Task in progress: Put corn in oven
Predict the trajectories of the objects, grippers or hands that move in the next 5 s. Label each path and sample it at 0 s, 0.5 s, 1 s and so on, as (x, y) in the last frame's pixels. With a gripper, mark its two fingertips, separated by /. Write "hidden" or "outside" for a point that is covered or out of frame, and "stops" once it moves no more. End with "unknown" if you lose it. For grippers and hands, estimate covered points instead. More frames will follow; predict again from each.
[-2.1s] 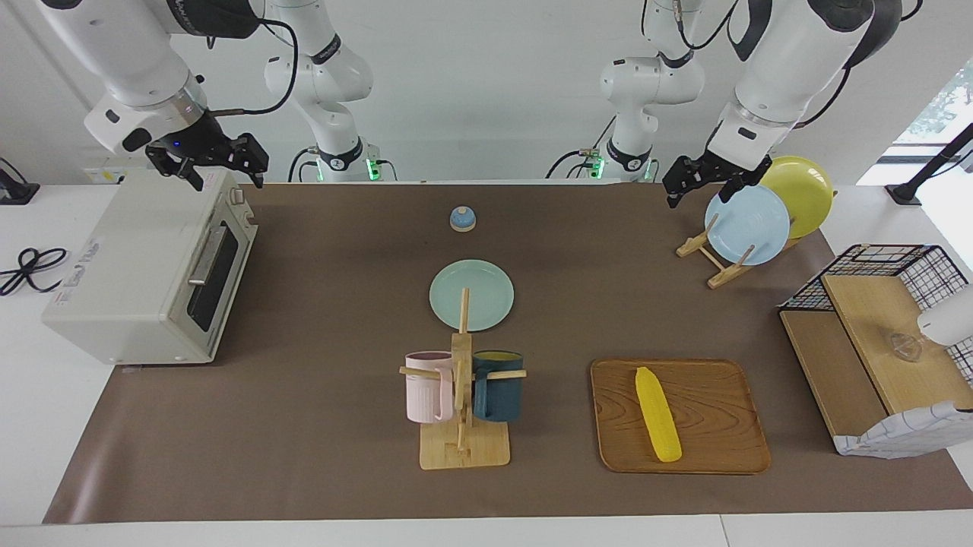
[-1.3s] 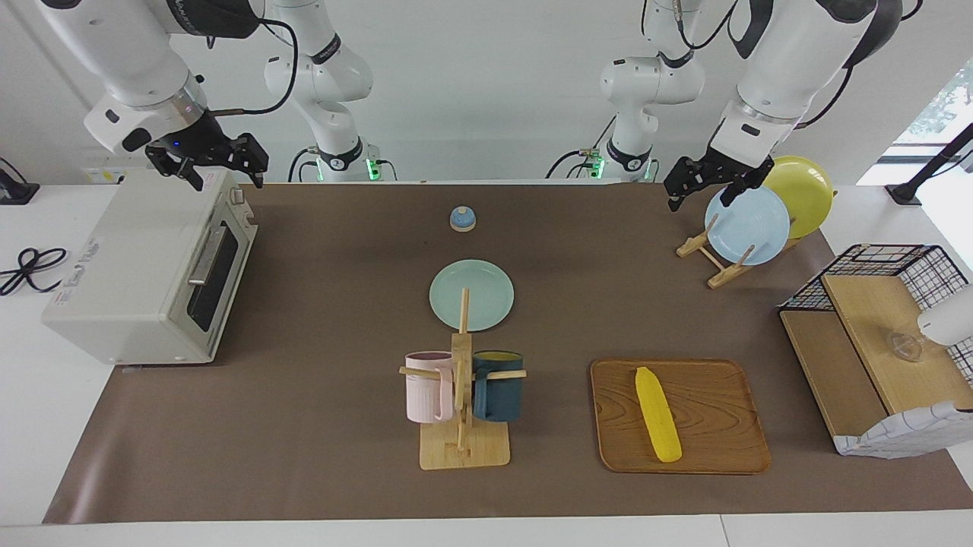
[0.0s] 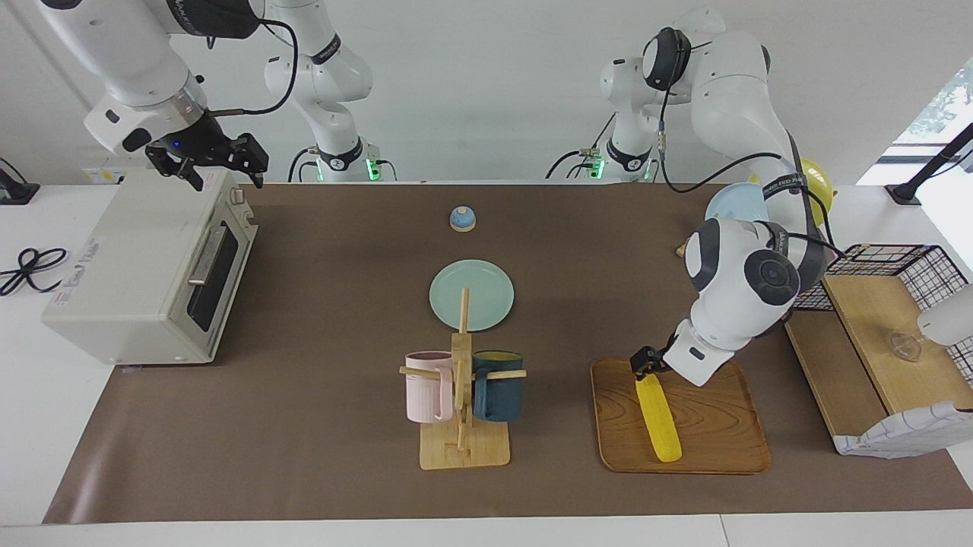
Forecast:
yellow corn cob: (658, 413) (658, 413) (658, 413) (658, 413) (654, 415) (639, 372) (579, 287) (505, 266) (478, 275) (474, 287) (472, 293)
toaster oven door with glass window: (216, 277) (216, 277) (216, 277) (216, 277) (216, 277) (216, 277) (216, 277) (216, 277) (223, 279) (241, 285) (260, 295)
robot's left gripper: (644, 376)/(689, 375) (645, 393)/(691, 394) (640, 409)/(685, 409) (635, 414)/(680, 416) (642, 417)/(668, 418) (645, 385)/(673, 384) (560, 278)/(587, 276) (484, 263)/(508, 264) (461, 279)/(483, 280) (460, 286)/(483, 286) (457, 284)/(497, 285)
robot's right gripper: (201, 185)/(257, 184) (201, 185)/(257, 184) (201, 199)/(254, 198) (212, 204)/(218, 204) (215, 217)/(215, 217) (217, 222)/(218, 223) (208, 244)/(209, 244) (207, 252)/(207, 252) (216, 254)/(217, 254) (266, 271)/(267, 271) (298, 294)/(298, 294)

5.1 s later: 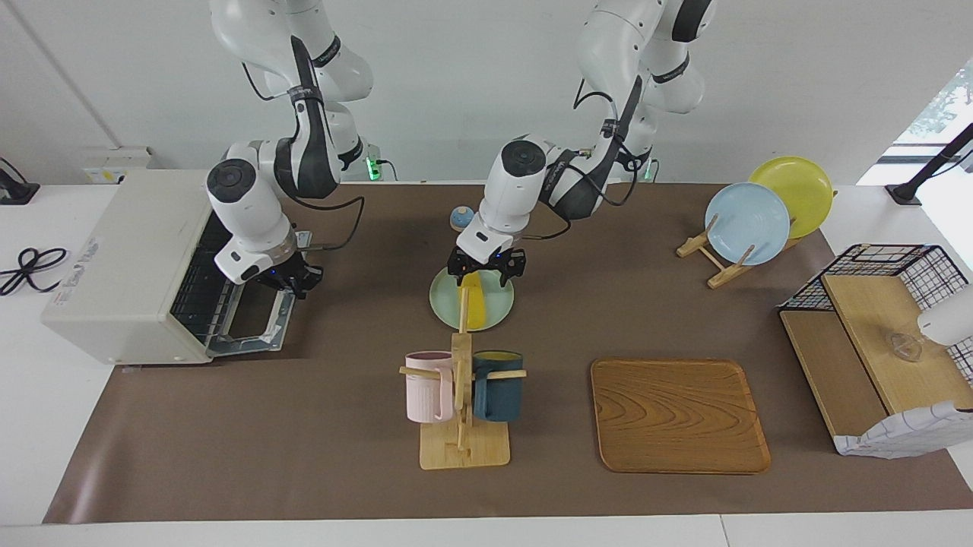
yellow corn cob: (471, 293) (471, 293) (471, 293) (471, 293) (471, 293) (471, 293) (471, 293) (471, 293) (471, 293) (463, 284) (416, 270)
light green plate: (471, 295) (471, 295) (471, 295) (471, 295) (471, 295) (471, 295) (471, 295) (471, 295) (471, 295) (466, 287) (423, 274)
robot's left gripper: (460, 284)/(500, 284) (570, 271)/(615, 269) (661, 240)/(709, 236) (660, 197)/(709, 194) (663, 190)/(713, 187) stops
robot's right gripper: (300, 297)/(300, 297) (308, 309)/(309, 309) (308, 312)/(309, 312) (316, 314)/(342, 312) (326, 307)/(364, 304) (403, 280)/(446, 283) (475, 282)/(515, 286) (493, 284)/(533, 286) (496, 288)/(523, 287) (505, 287)/(507, 286) (471, 273)/(472, 273)

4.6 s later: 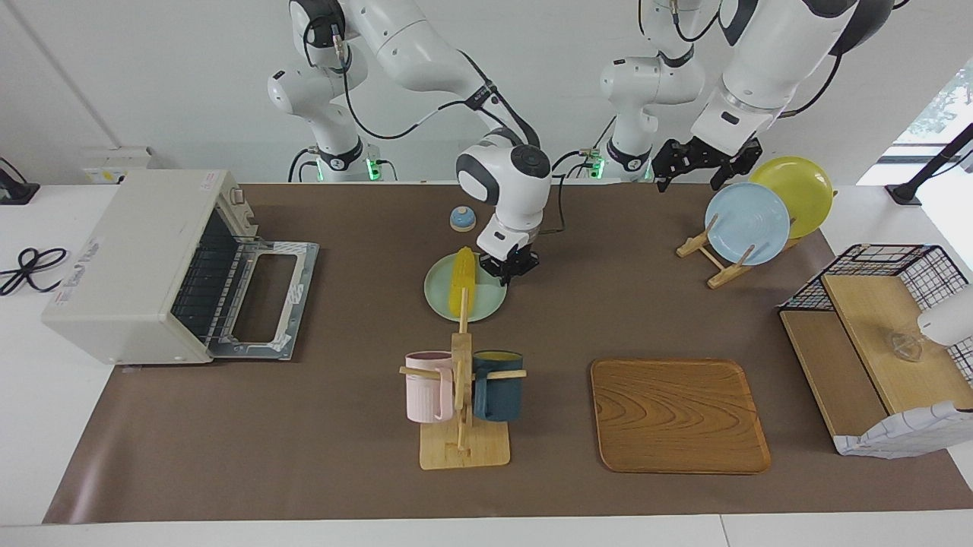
yellow corn cob: (462, 283) (406, 267) (314, 254) (223, 268) (207, 276) (199, 281) (203, 278) (219, 275) stops
light green plate: (465, 286) (414, 271) (317, 255) (231, 270) (217, 277) (208, 283) (209, 281) stops
robot's right gripper: (502, 285)/(505, 285) (458, 272)/(459, 272) (359, 256)/(360, 256) (272, 264)/(273, 264) (255, 276)/(256, 276) (249, 278)/(250, 278) (249, 278)/(251, 278) (243, 272)/(260, 273) (263, 271)/(265, 271) (309, 299)/(309, 299) (314, 299)/(315, 299)

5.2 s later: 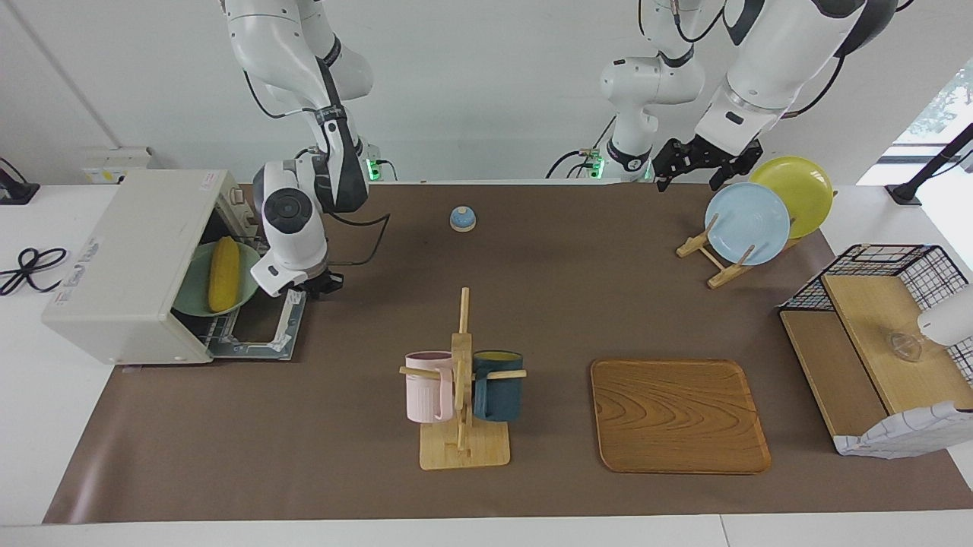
yellow corn cob: (223, 275) (223, 275) (207, 270) (193, 270) hidden hidden hidden hidden hidden hidden hidden
light green plate: (216, 280) (216, 280) (202, 275) (188, 275) hidden hidden hidden hidden hidden hidden hidden
toaster oven door with glass window: (265, 299) (265, 299) (253, 290) (231, 281) (219, 277) stops
robot's right gripper: (314, 296)/(314, 296) (310, 294)/(310, 294) (299, 279)/(299, 279) (235, 250)/(236, 250) (214, 243)/(215, 243) (219, 209)/(222, 209) (204, 190)/(214, 189) (185, 193)/(235, 191) stops

